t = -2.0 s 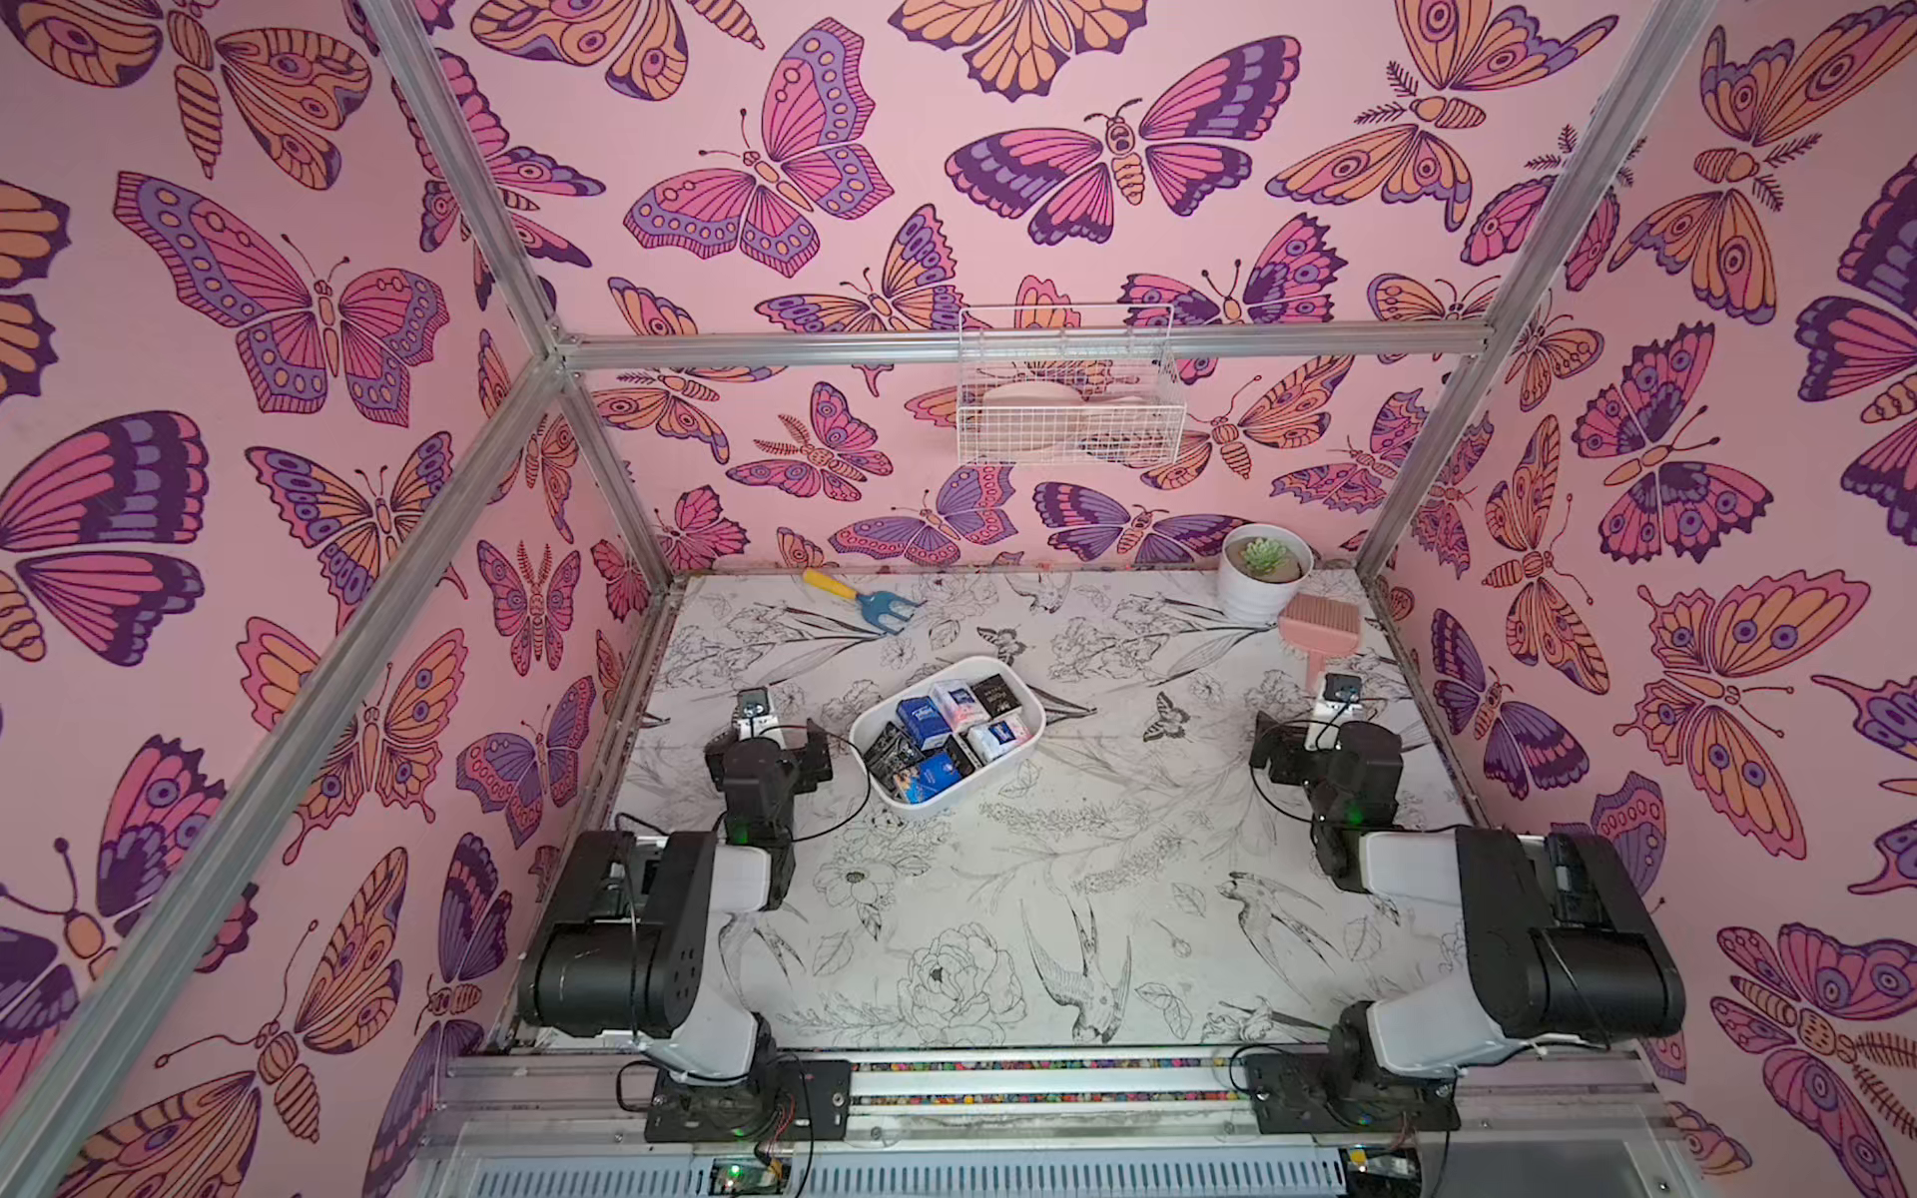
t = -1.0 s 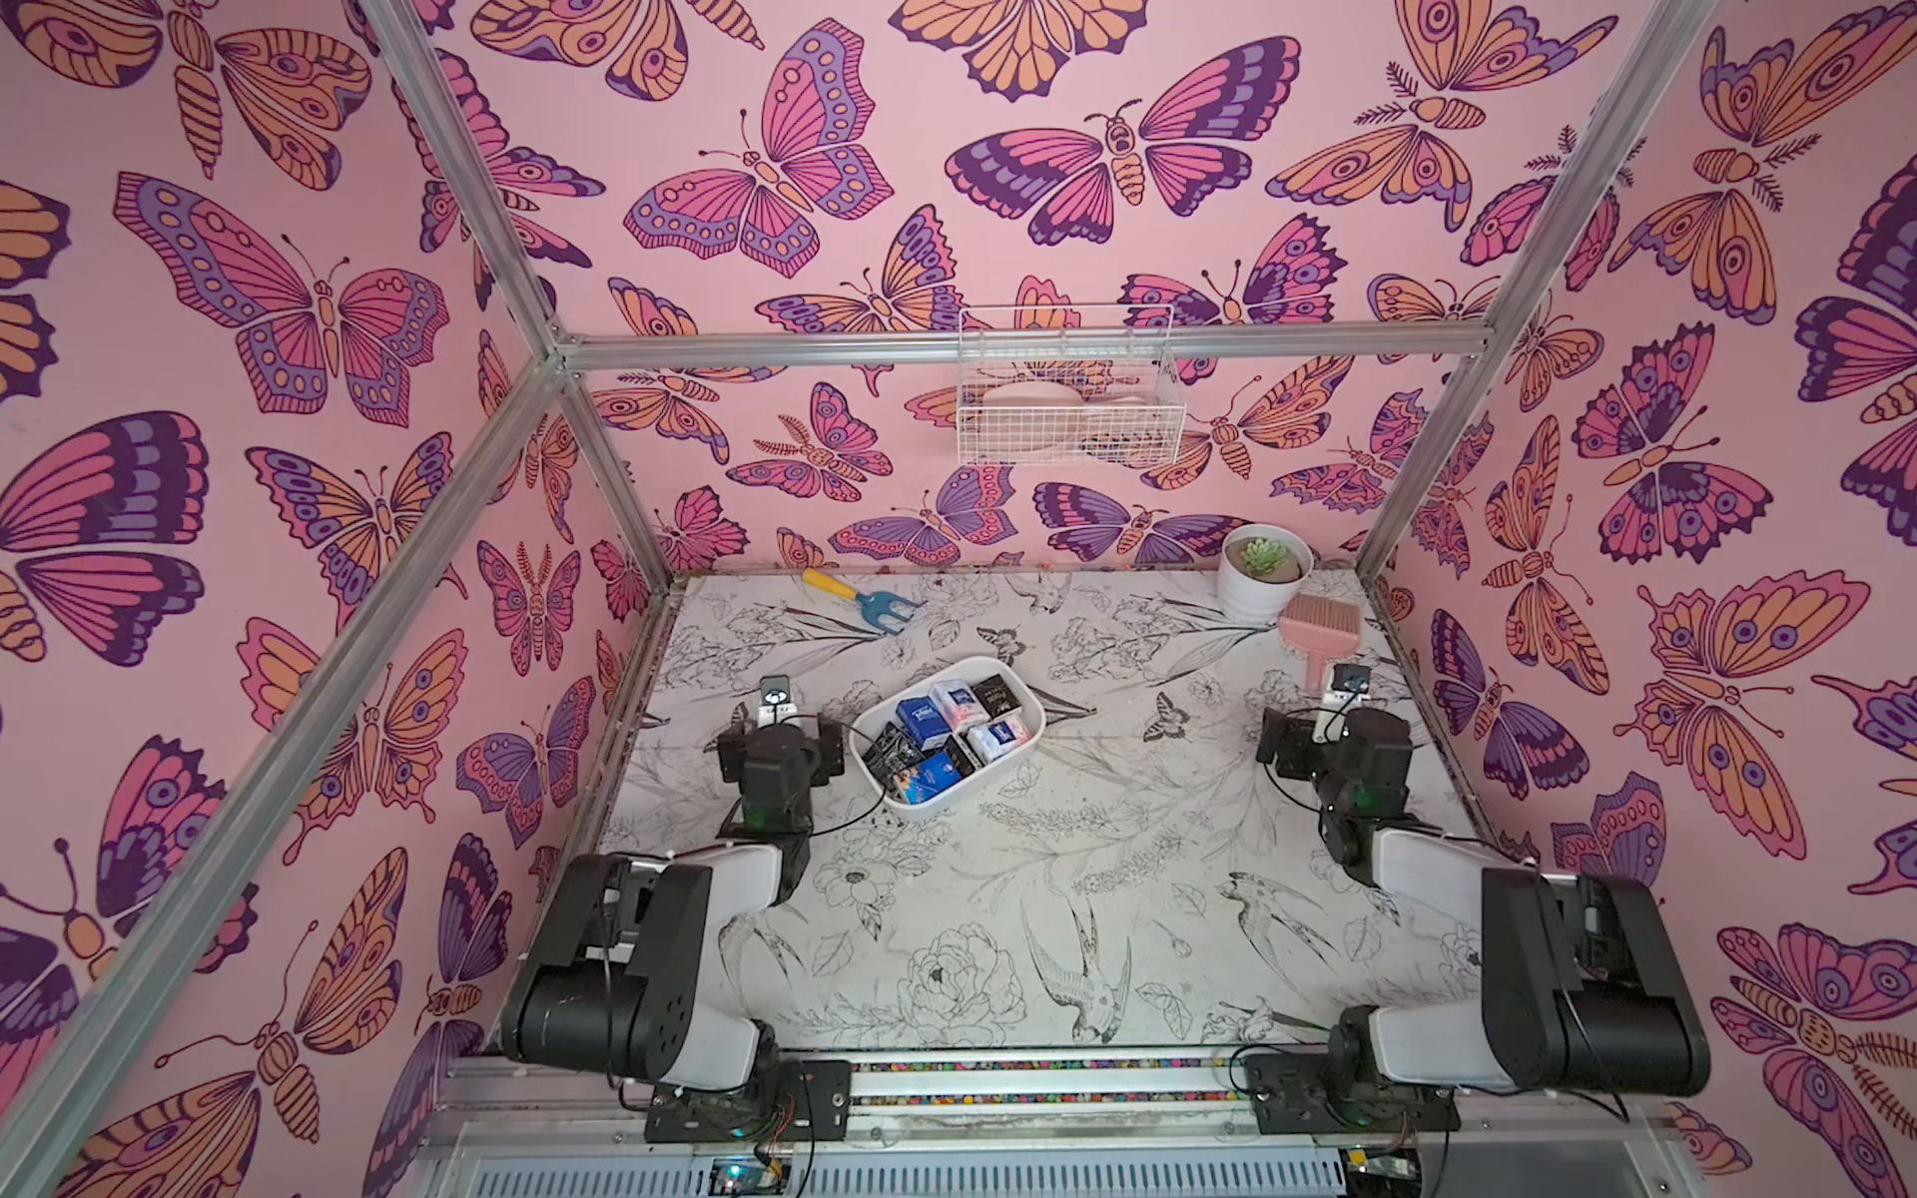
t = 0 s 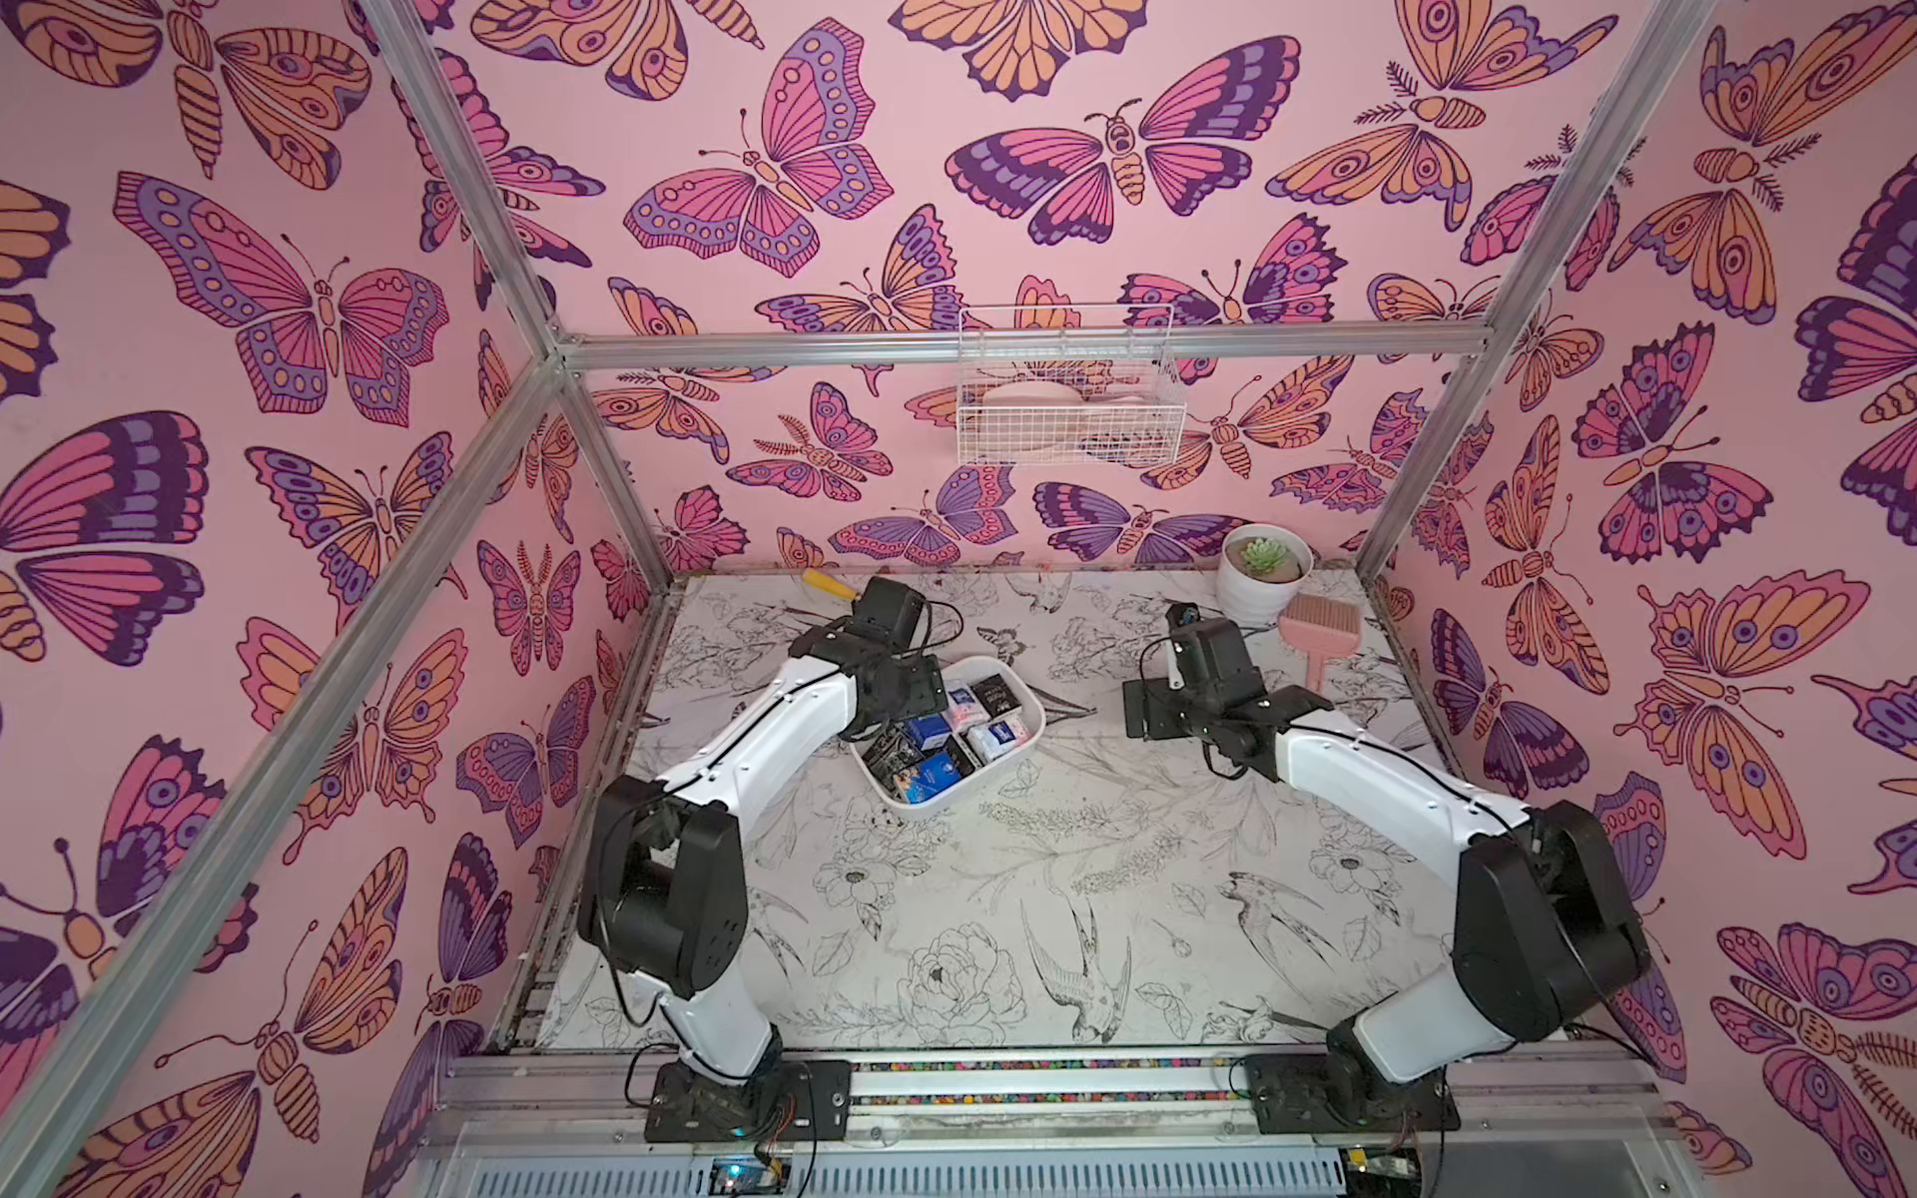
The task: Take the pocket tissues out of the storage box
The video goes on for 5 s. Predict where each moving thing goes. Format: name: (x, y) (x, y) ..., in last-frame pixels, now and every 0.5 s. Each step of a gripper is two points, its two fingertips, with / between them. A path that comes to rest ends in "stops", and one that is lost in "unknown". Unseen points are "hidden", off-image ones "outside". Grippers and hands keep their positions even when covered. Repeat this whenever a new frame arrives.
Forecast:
dark blue tissue pack: (923, 719) (923, 719) (923, 719) (933, 717) (952, 706) (1091, 711) (1103, 725) stops
left gripper: (869, 713)/(938, 698) (896, 728)/(940, 710) (902, 728)/(938, 713) (912, 722)/(949, 708) (931, 707)/(969, 694) (1067, 705)/(1106, 696) (1076, 716)/(1115, 712) (1058, 697)/(1105, 692) (990, 683)/(1039, 673) (939, 712)/(980, 697) (976, 714)/(1015, 703)
right gripper: (1129, 695)/(1135, 734) (1114, 704)/(1120, 746) (1108, 704)/(1114, 746) (1110, 703)/(1116, 746) (1121, 701)/(1127, 746) (1196, 681)/(1195, 726) (1203, 692)/(1200, 737) (1200, 697)/(1199, 742) (1184, 701)/(1185, 746) stops

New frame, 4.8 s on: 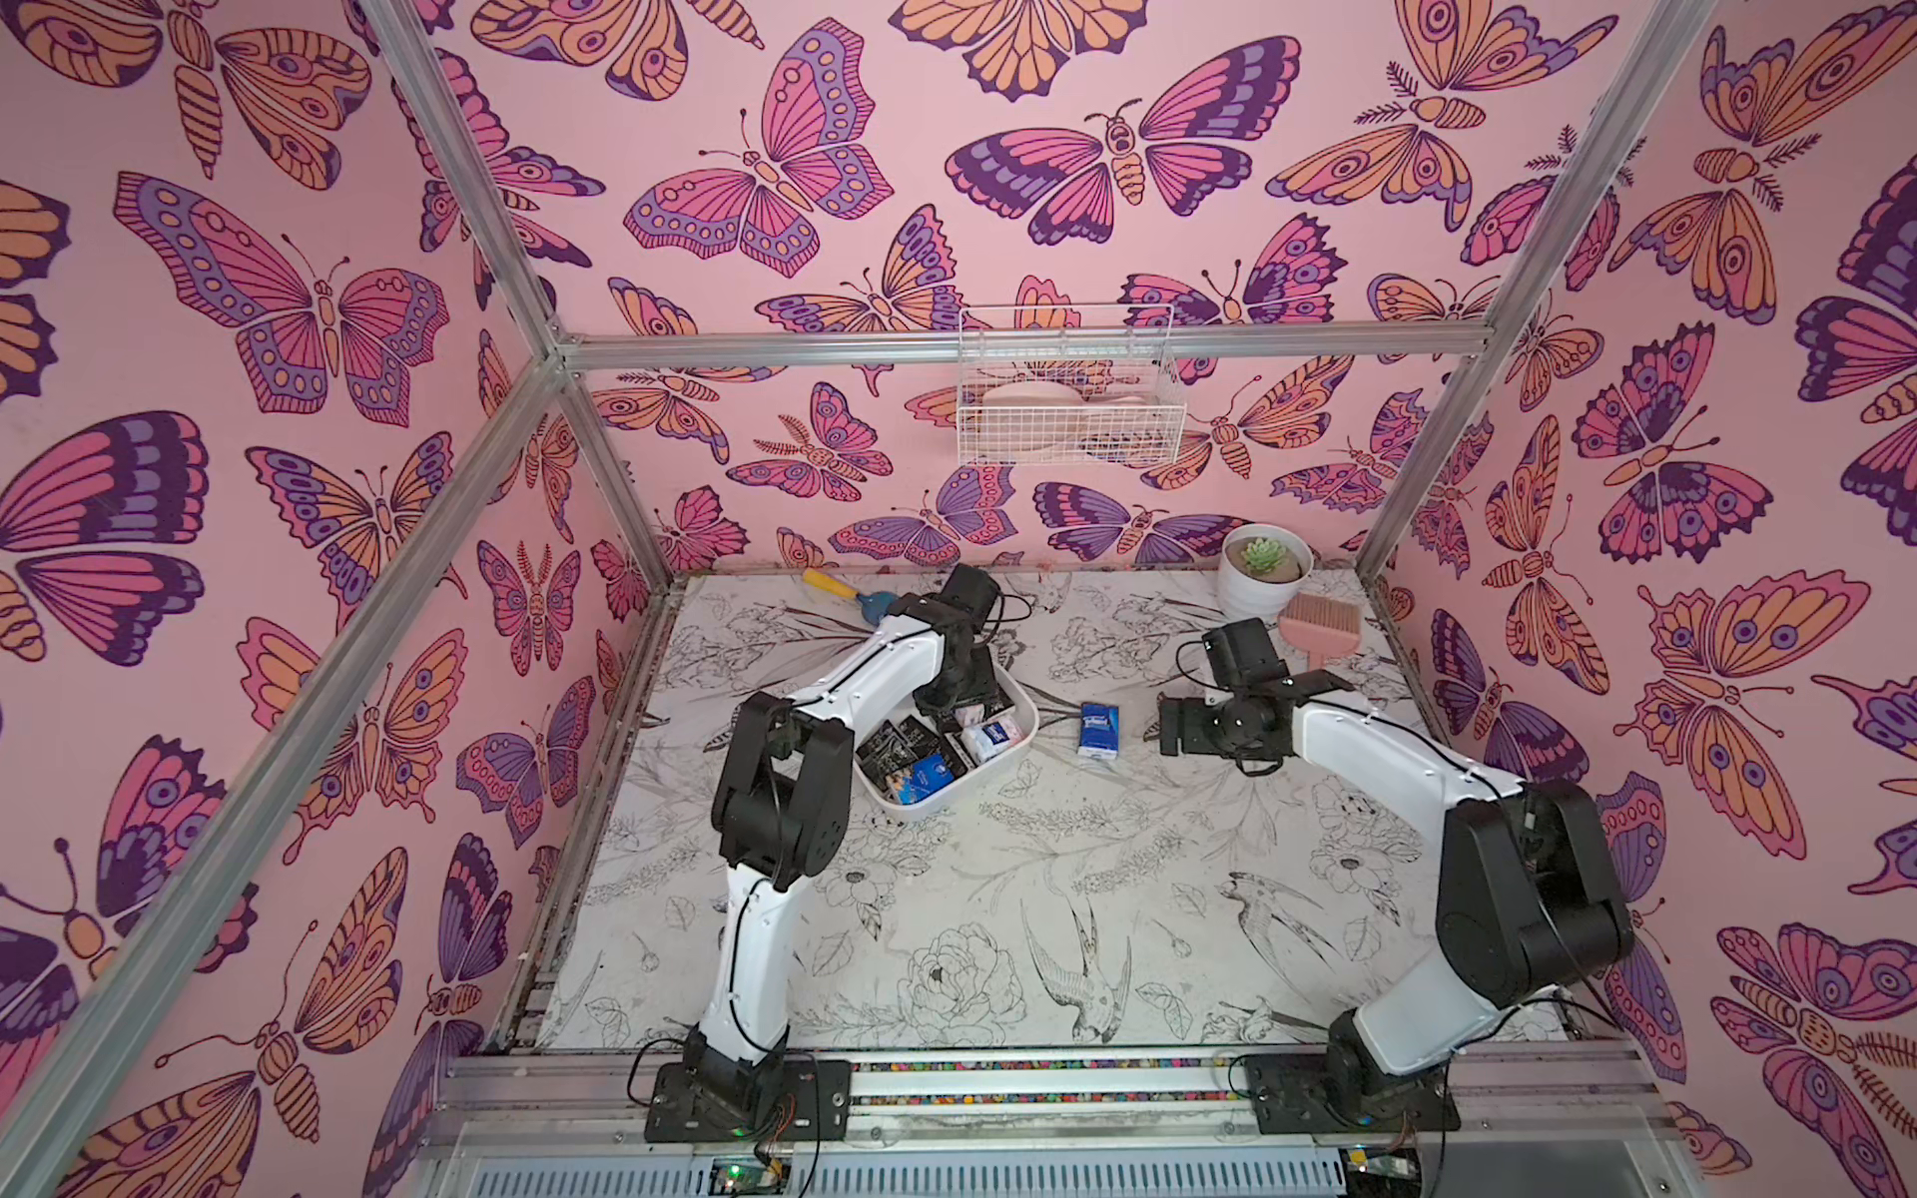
pink and white tissue pack: (958, 707) hidden hidden (1128, 738) stops
left gripper: (947, 716)/(986, 701) (1020, 712)/(1059, 706) (1085, 716)/(1124, 716) (1108, 738)/(1152, 738) (1091, 730)/(1143, 730) (1056, 709)/(1110, 706) (993, 711)/(1045, 710) (953, 739)/(995, 742) (944, 734)/(976, 742) (949, 719)/(972, 734) (976, 695)/(990, 717)
right gripper: (1159, 707)/(1162, 752) (1186, 702)/(1185, 748) (1214, 698)/(1211, 746) (1240, 701)/(1237, 749) (1226, 706)/(1223, 754) (1203, 714)/(1200, 760) (1189, 718)/(1188, 763) (1177, 719)/(1177, 764) stops

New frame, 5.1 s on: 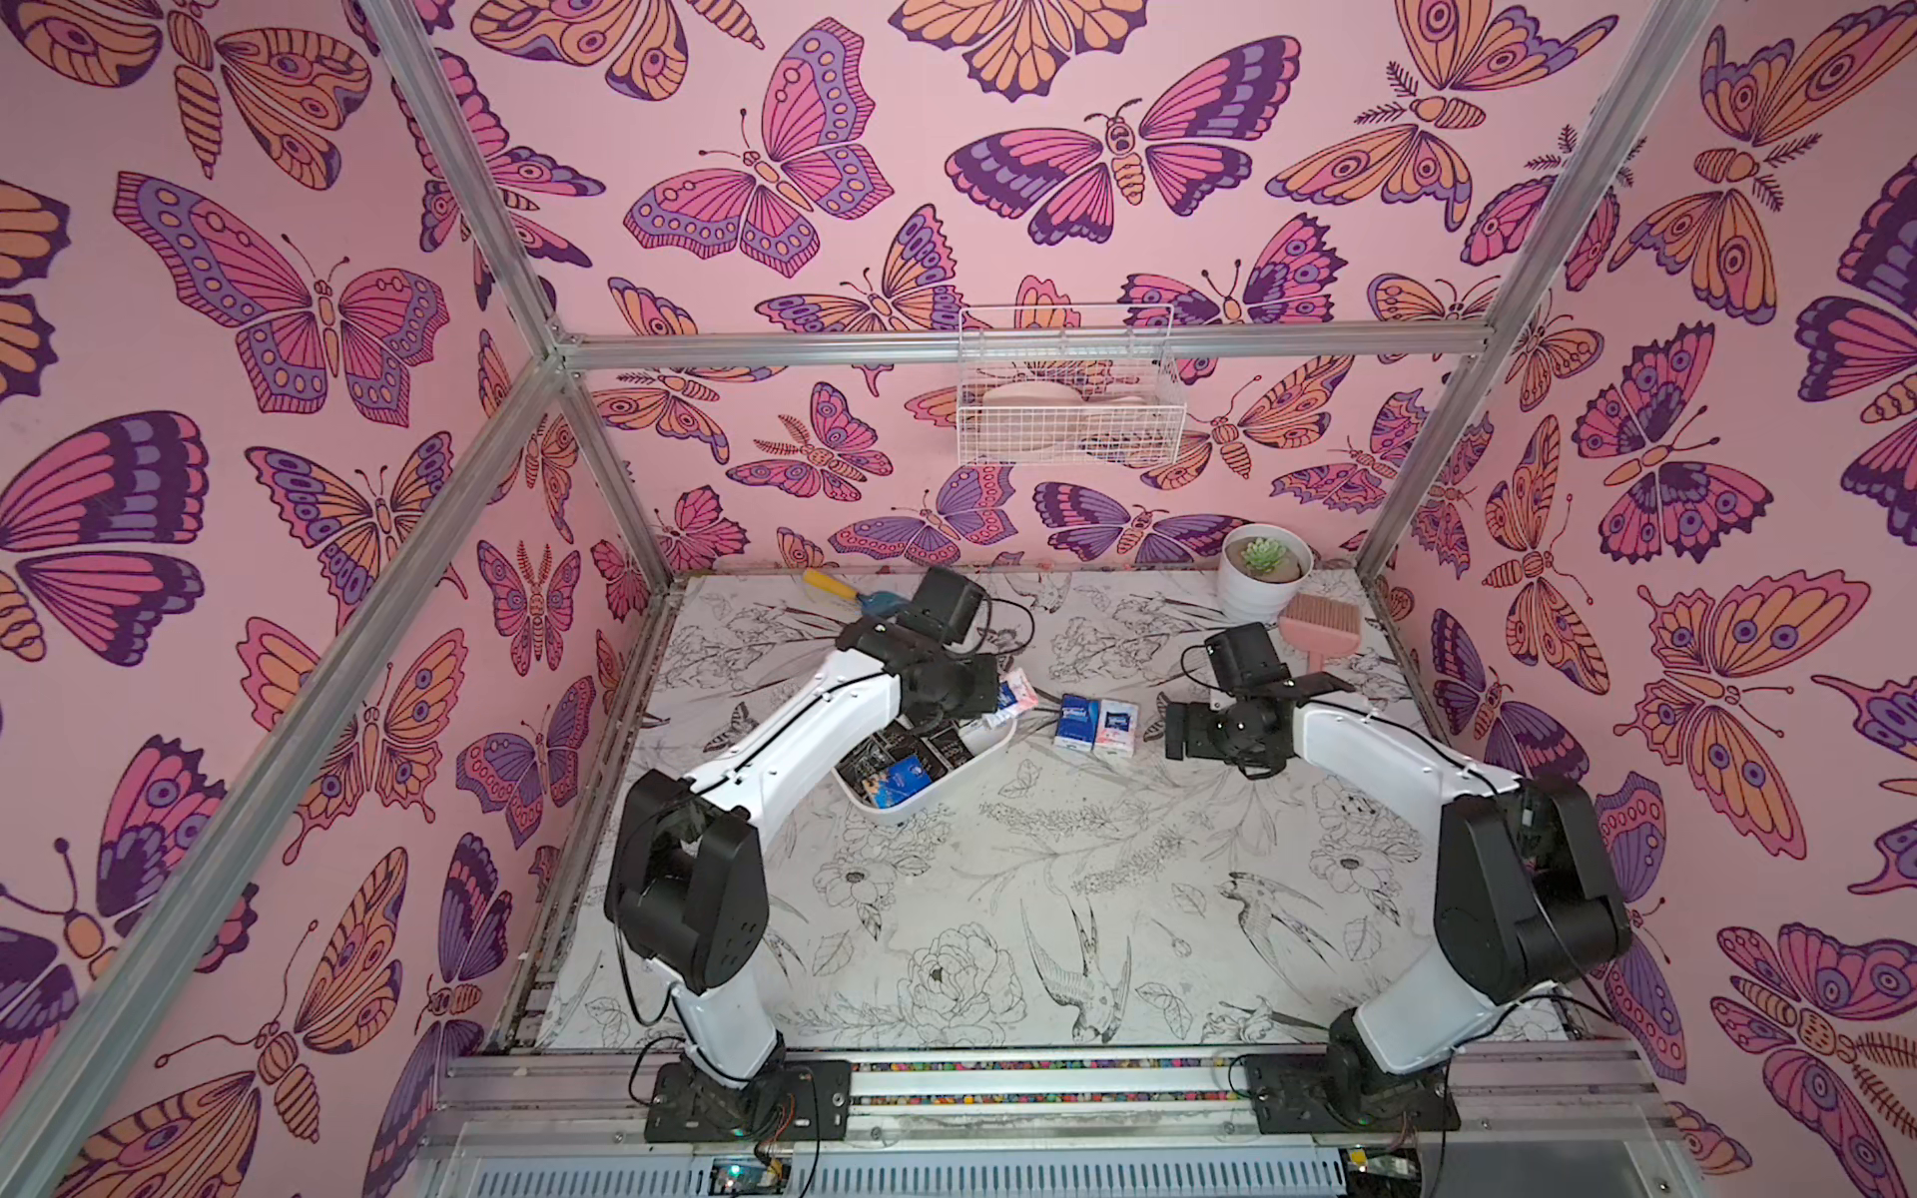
white tissue pack with blue label: (1006, 698) (1120, 719) (1138, 724) (1141, 725) (1143, 723) (1147, 720) (1153, 723) (1158, 732) (1164, 741) stops
left gripper: (988, 686)/(1000, 710) (1105, 707)/(1114, 734) (1125, 712)/(1127, 739) (1127, 710)/(1127, 740) (1128, 706)/(1126, 740) (1128, 702)/(1125, 740) (1091, 706)/(1098, 736) (1017, 718)/(1044, 727) (946, 725)/(993, 716) (936, 722)/(986, 713) (931, 722)/(980, 709)

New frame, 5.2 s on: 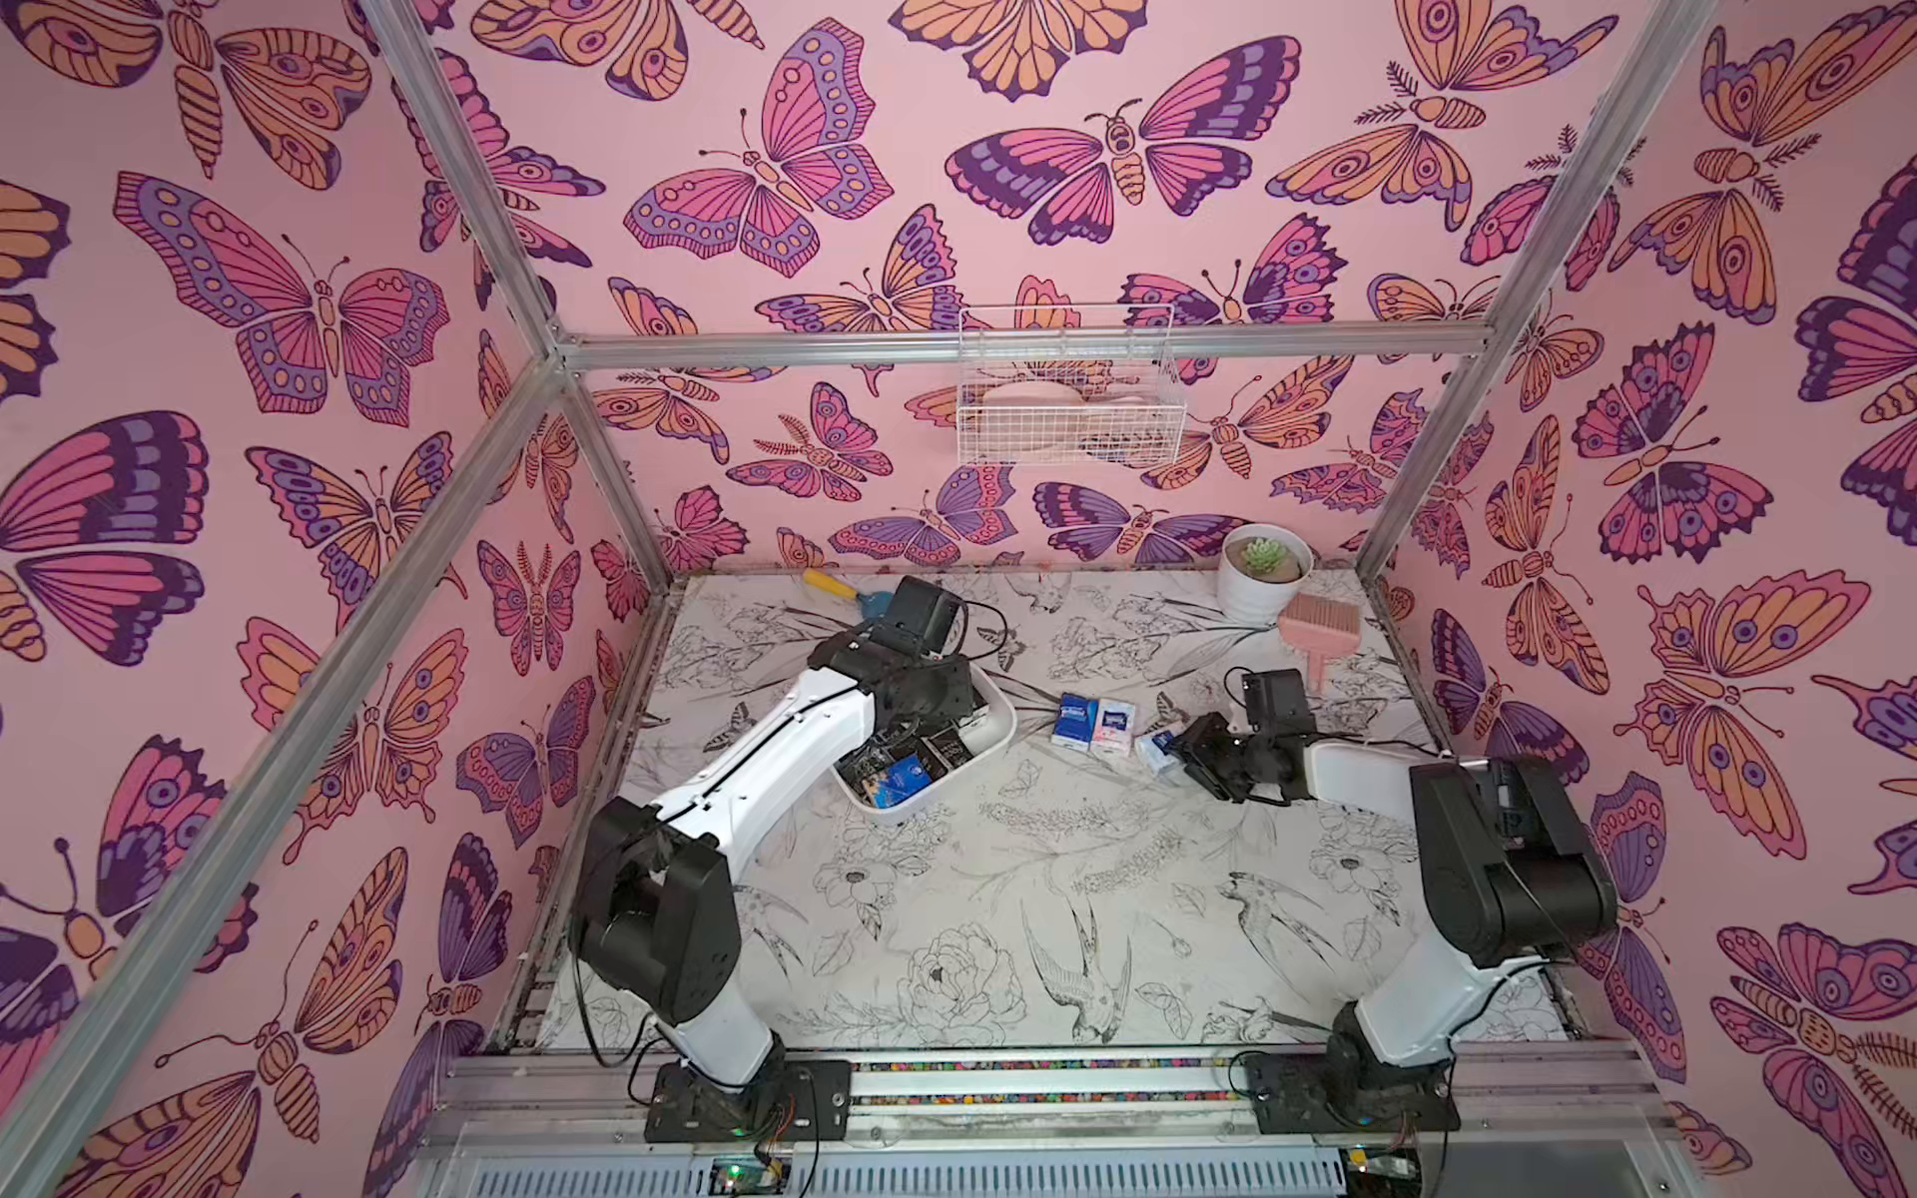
left gripper: (929, 722)/(977, 707) (920, 722)/(968, 707) (912, 722)/(960, 707) (903, 725)/(950, 710) (894, 740)/(940, 727) (894, 762)/(935, 749) (879, 768)/(921, 751) (865, 755)/(914, 737) (876, 766)/(916, 746) stops
right gripper: (1171, 740)/(1189, 764) (1171, 730)/(1184, 753) (1171, 721)/(1178, 742) (1161, 716)/(1169, 734) (1157, 701)/(1171, 721) (1149, 697)/(1166, 720) (1138, 706)/(1157, 729) stops

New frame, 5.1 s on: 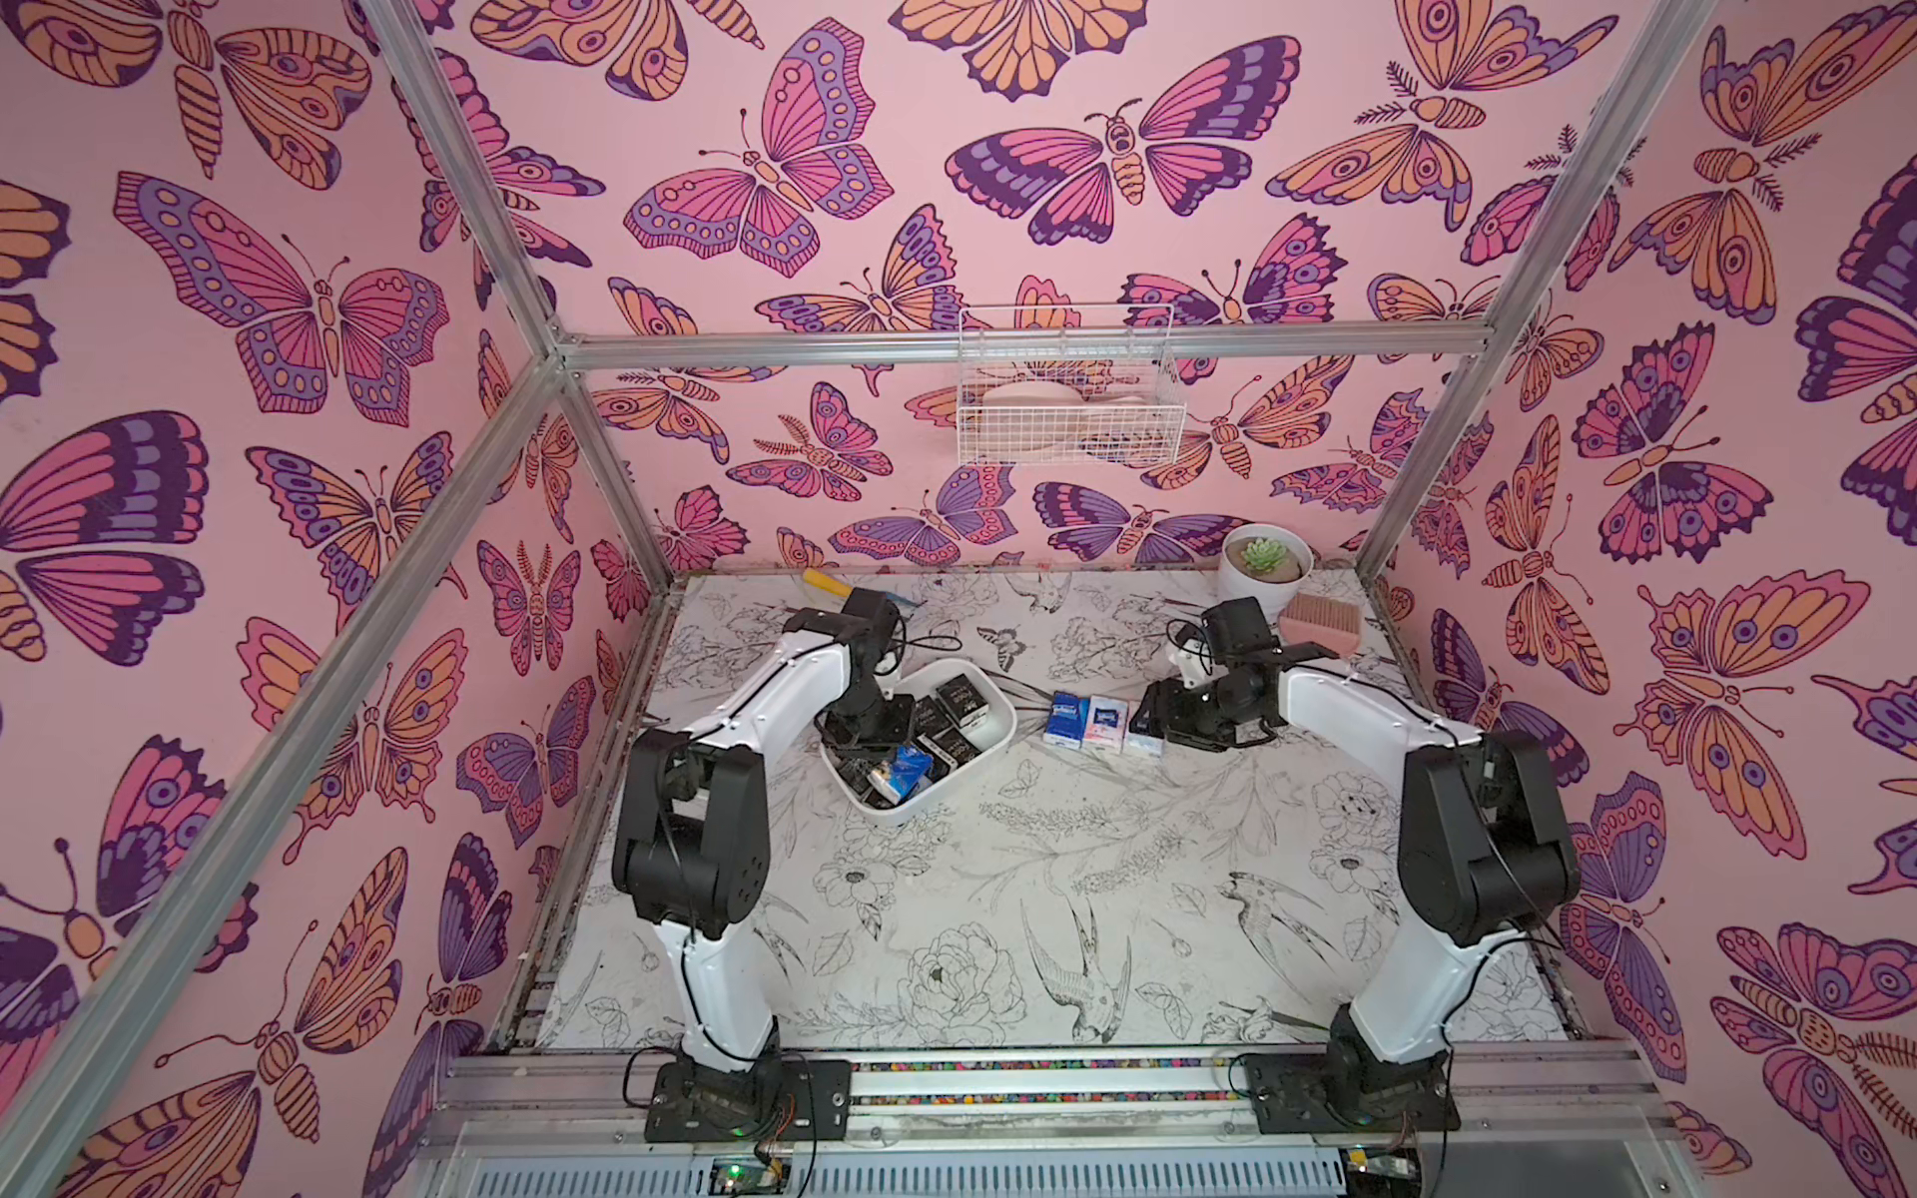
bright blue tissue pack: (908, 770) (970, 722) (1001, 702) (1025, 704) (1135, 717) (1202, 753) (1207, 769) (1206, 763) (1198, 752) (1186, 740) (1183, 740)
left gripper: (887, 761)/(917, 743) (949, 719)/(973, 698) (974, 707)/(994, 681) (980, 711)/(1000, 683) (945, 721)/(981, 696) (913, 731)/(959, 712) (902, 734)/(951, 716) (895, 734)/(945, 716) stops
right gripper: (1132, 719)/(1153, 740) (1099, 707)/(1114, 734) (1018, 694)/(1036, 721) (1022, 689)/(1037, 716) (1139, 701)/(1154, 728) (1204, 731)/(1221, 758) (1207, 745)/(1227, 774) (1206, 746)/(1226, 773) (1199, 743)/(1217, 767) (1189, 730)/(1207, 758) (1187, 721)/(1209, 754)

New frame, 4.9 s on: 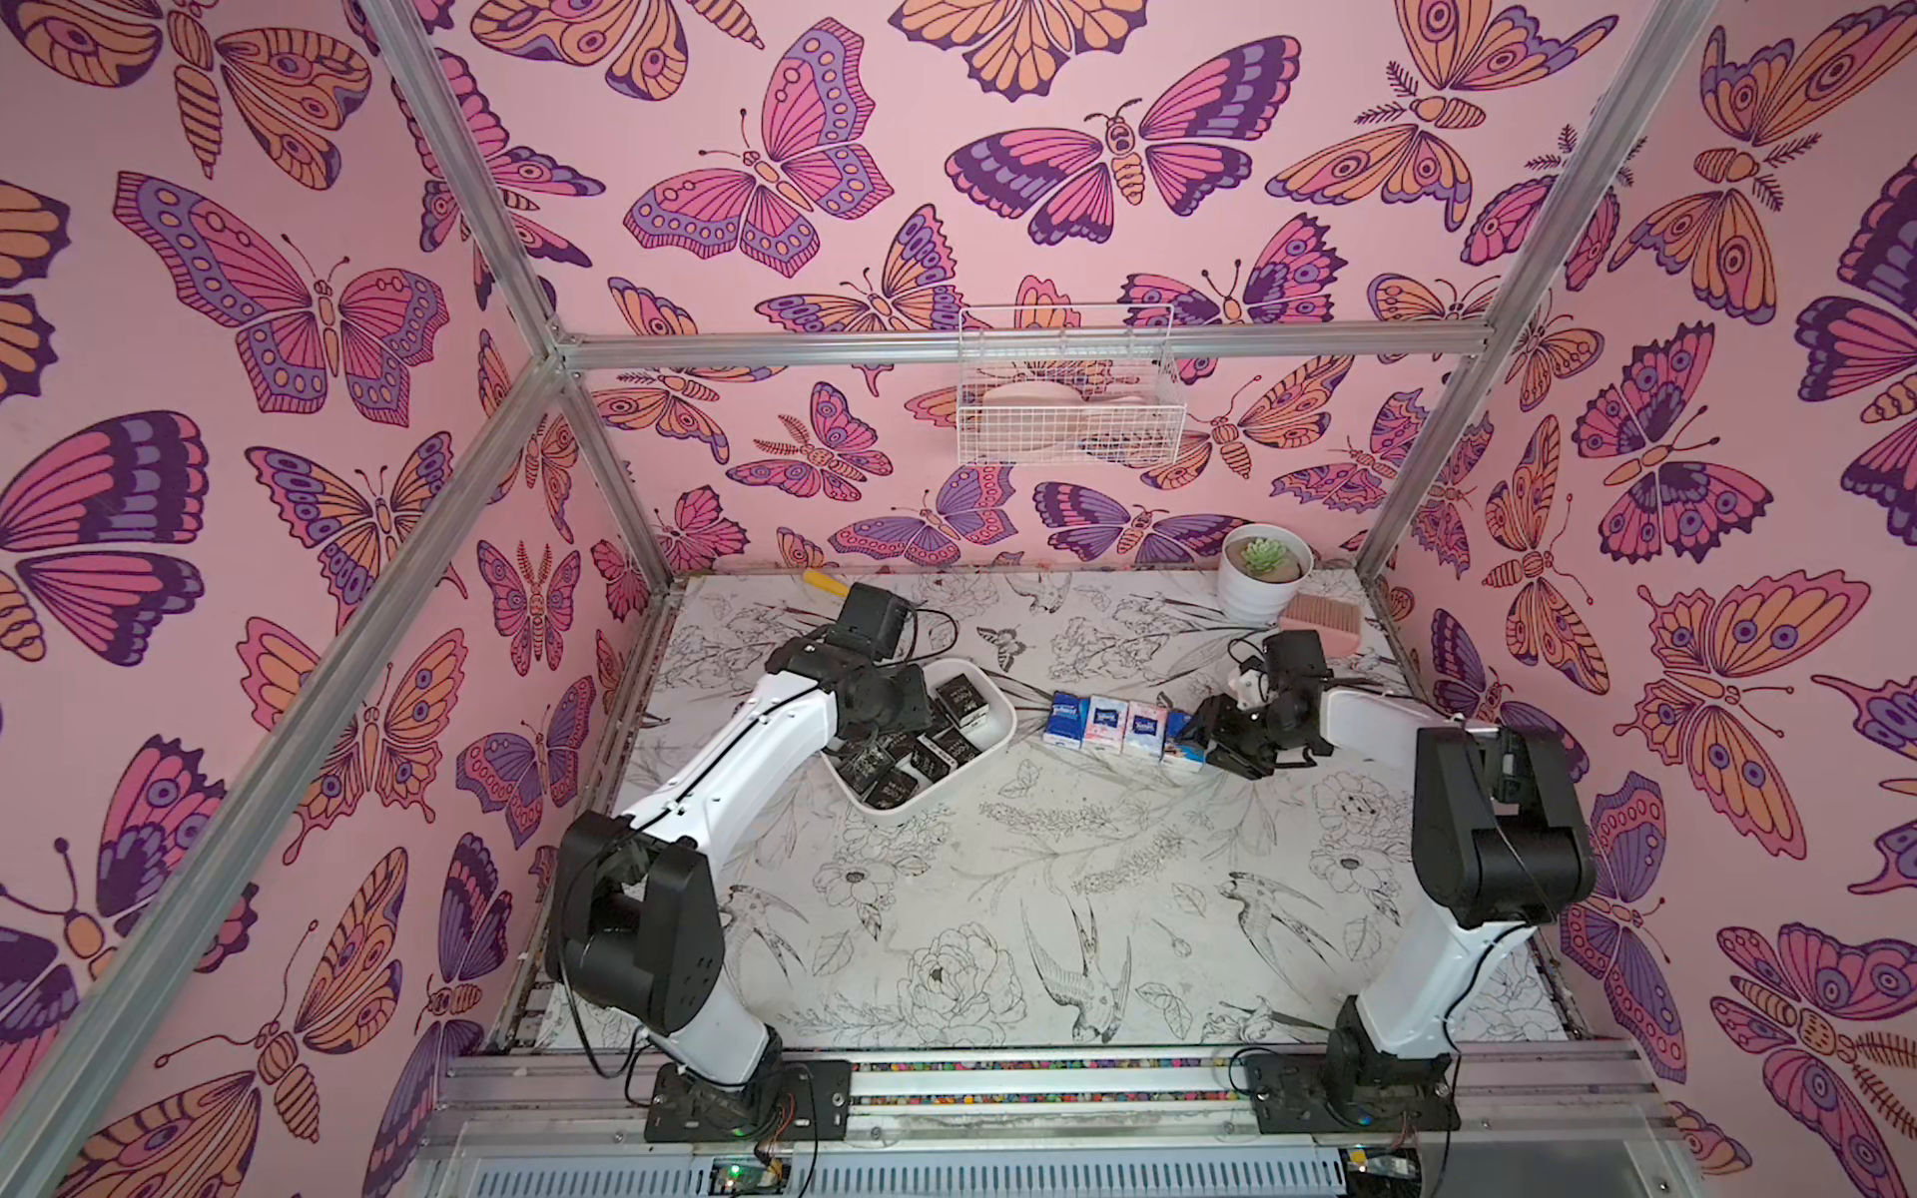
black tissue pack: (958, 698) (958, 698) (958, 698) (958, 699) (958, 701) (1028, 732) (1043, 778) stops
left gripper: (878, 734)/(929, 716) (909, 718)/(958, 700) (932, 716)/(972, 696) (940, 715)/(976, 695) (940, 713)/(973, 695) (1013, 737)/(1050, 728) (1028, 769)/(1062, 768) (975, 749)/(1020, 738) (925, 735)/(973, 716) stops
right gripper: (1186, 725)/(1207, 758) (1189, 706)/(1215, 737) (1180, 710)/(1207, 740) (1178, 715)/(1205, 744) (1180, 719)/(1207, 749) (1174, 730)/(1200, 758) (1142, 749)/(1166, 774) (1081, 758)/(1102, 785) (1057, 759)/(1074, 788) stops

